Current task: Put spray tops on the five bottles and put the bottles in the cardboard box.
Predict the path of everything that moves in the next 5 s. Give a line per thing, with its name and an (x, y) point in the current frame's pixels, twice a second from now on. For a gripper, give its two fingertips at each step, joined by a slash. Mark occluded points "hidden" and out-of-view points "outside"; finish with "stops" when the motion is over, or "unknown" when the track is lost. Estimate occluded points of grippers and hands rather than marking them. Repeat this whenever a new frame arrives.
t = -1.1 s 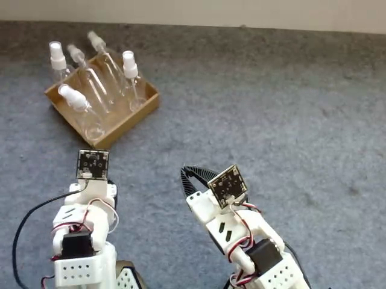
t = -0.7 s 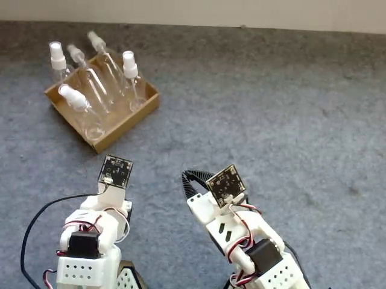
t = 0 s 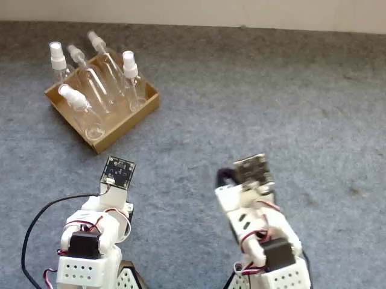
right gripper: (220, 171)/(223, 169) (236, 157)/(239, 156) (242, 146)/(245, 146) (257, 161)/(262, 161) (263, 165)/(268, 164) (264, 166)/(269, 166) (257, 174)/(261, 173) (249, 182)/(253, 180) (248, 206)/(252, 205) (248, 212)/(252, 211) (249, 212)/(252, 212)

